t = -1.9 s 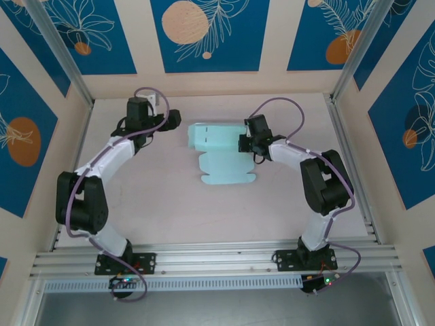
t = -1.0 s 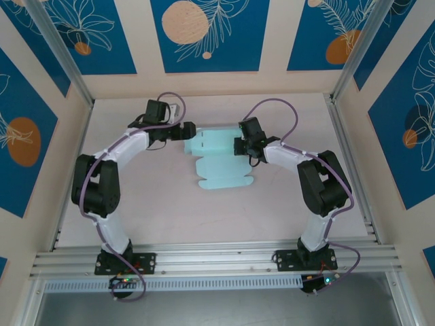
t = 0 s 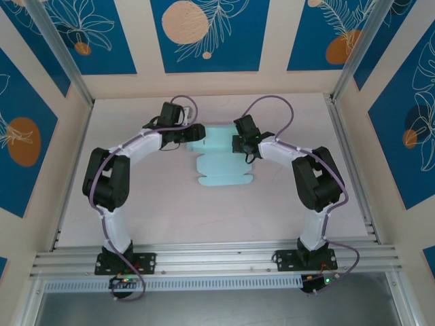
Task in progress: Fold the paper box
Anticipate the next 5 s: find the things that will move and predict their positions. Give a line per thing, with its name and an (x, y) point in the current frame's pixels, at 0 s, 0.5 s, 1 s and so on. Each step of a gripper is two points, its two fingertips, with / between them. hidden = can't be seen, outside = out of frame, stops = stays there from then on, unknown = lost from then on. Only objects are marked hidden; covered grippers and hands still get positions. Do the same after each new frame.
light blue paper box: (222, 151) (222, 152) (222, 153) (221, 154) (222, 154) (223, 154) (220, 155) (217, 155) (214, 156) (211, 157) (207, 158)
robot's left gripper: (193, 135)/(204, 134) (201, 139)/(209, 136) (203, 139)/(212, 136) (165, 134)/(179, 130) (184, 142)/(198, 140) (199, 142)/(212, 141) (202, 144)/(211, 144) (200, 143)/(206, 145) (197, 141)/(200, 142) (193, 140)/(194, 140) (187, 147)/(188, 147)
robot's right gripper: (240, 143)/(241, 143) (242, 145)/(243, 145) (241, 145)/(241, 145) (240, 146)/(241, 146) (240, 146)/(240, 146) (240, 146)/(241, 146) (239, 147)/(240, 147) (238, 147)/(238, 147) (233, 150)/(234, 150) (229, 151)/(230, 151) (227, 153)/(227, 153)

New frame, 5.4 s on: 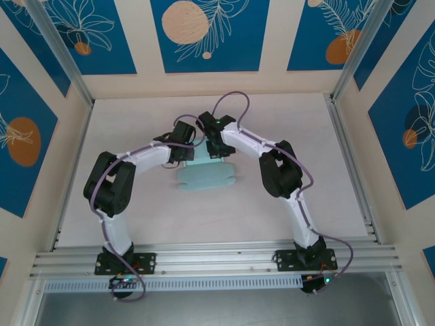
robot's left gripper: (183, 153)/(184, 153) (182, 152)/(183, 152) (180, 153)/(186, 153) (180, 159)/(190, 159) (185, 160)/(187, 160) (186, 158)/(187, 158) (178, 156)/(191, 155) (153, 145)/(175, 139) (153, 149)/(172, 146) (165, 151)/(176, 151) (170, 158)/(180, 158)
robot's right gripper: (223, 155)/(224, 154) (224, 154)/(225, 153) (226, 154)/(227, 154) (225, 155)/(226, 155) (224, 158)/(226, 158) (225, 159)/(227, 158) (225, 160)/(228, 158) (214, 153)/(225, 145) (206, 127)/(224, 118) (252, 151)/(273, 151) (256, 187)/(268, 192)

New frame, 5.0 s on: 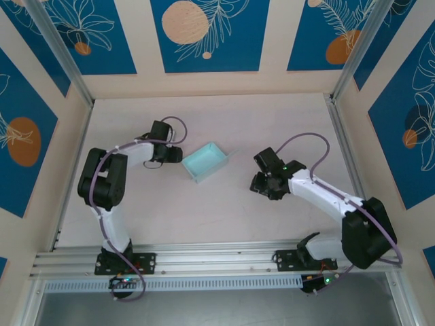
light blue paper box: (206, 162) (231, 167) (243, 164) (243, 164) (243, 164) (244, 161) (244, 159) (241, 157) (226, 157) (214, 157) (214, 157)
robot's left gripper: (170, 158)/(180, 158) (196, 174)/(206, 175) (207, 179)/(222, 186) (181, 146)/(201, 153) (189, 139)/(208, 146) (199, 145)/(211, 148) (197, 149)/(210, 151) (188, 145)/(201, 147) (176, 142)/(190, 142) (166, 134)/(183, 140) (165, 131)/(183, 138)
robot's right gripper: (256, 188)/(268, 192) (252, 167)/(262, 171) (276, 162)/(290, 170) (270, 190)/(289, 200) (252, 206)/(273, 217) (242, 188)/(256, 197) (240, 177)/(252, 185) (238, 179)/(246, 182) (233, 174)/(238, 173) (226, 171)/(237, 166) (224, 157)/(243, 148)

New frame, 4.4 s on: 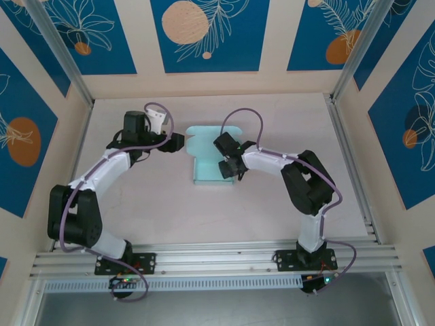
light blue paper box: (214, 157) (214, 157) (214, 157) (214, 157) (214, 157) (214, 157) (213, 156) (212, 152) (210, 148) (207, 143) (206, 144)
robot's left gripper: (166, 133)/(183, 138) (165, 131)/(183, 138) (168, 125)/(186, 132) (175, 130)/(190, 138) (181, 143)/(191, 147) (186, 142)/(194, 145) (190, 145)/(194, 147) (195, 145)/(195, 145) (192, 144)/(192, 144) (190, 136)/(190, 136) (190, 138)/(190, 138)
robot's right gripper: (227, 172)/(237, 167) (223, 159)/(241, 151) (237, 136)/(260, 131) (237, 121)/(258, 118) (230, 131)/(247, 127) (229, 140)/(241, 137) (231, 143)/(239, 141) (235, 140)/(235, 140) (228, 136)/(228, 136) (225, 129)/(225, 129) (225, 134)/(225, 134)

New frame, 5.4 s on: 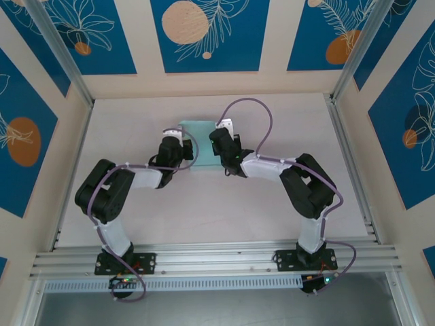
light blue paper box: (205, 146) (203, 151) (204, 154) (205, 158) (205, 159) (205, 159) (205, 159) (206, 158) (202, 163) (199, 166) (198, 166)
robot's left gripper: (190, 141)/(190, 141) (188, 146)/(188, 146) (188, 150)/(188, 150) (187, 156)/(191, 156) (178, 167)/(194, 168) (167, 179)/(187, 179) (148, 158)/(170, 153) (171, 131)/(192, 133) (185, 136)/(203, 142) (185, 142)/(201, 148) (180, 157)/(196, 163)
robot's right gripper: (224, 137)/(224, 137) (223, 145)/(223, 145) (222, 151)/(222, 151) (223, 158)/(223, 158) (225, 161)/(225, 161) (224, 161)/(224, 161) (224, 161)/(225, 161) (219, 164)/(227, 163) (214, 169)/(234, 165) (210, 171)/(232, 164) (217, 165)/(241, 161)

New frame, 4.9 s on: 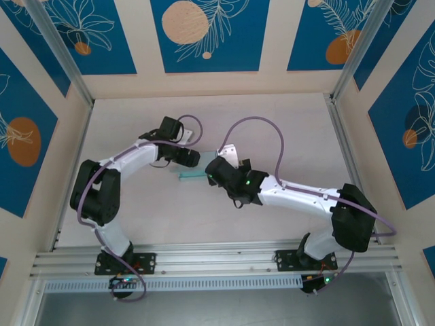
robot's left gripper: (180, 155)/(196, 160) (181, 160)/(195, 164) (181, 159)/(195, 162) (177, 162)/(192, 165) (172, 172)/(185, 173) (177, 167)/(185, 167) (171, 164)/(182, 163) (174, 167)/(184, 166) (178, 164)/(183, 163) (174, 163)/(183, 162) (156, 148)/(169, 144)
robot's right gripper: (215, 168)/(240, 162) (219, 158)/(243, 158) (214, 163)/(230, 164) (212, 167)/(222, 167) (211, 167)/(221, 167) (210, 172)/(222, 168) (203, 176)/(214, 167) (211, 173)/(227, 168) (195, 185)/(204, 172) (197, 176)/(200, 169) (198, 168)/(198, 168)

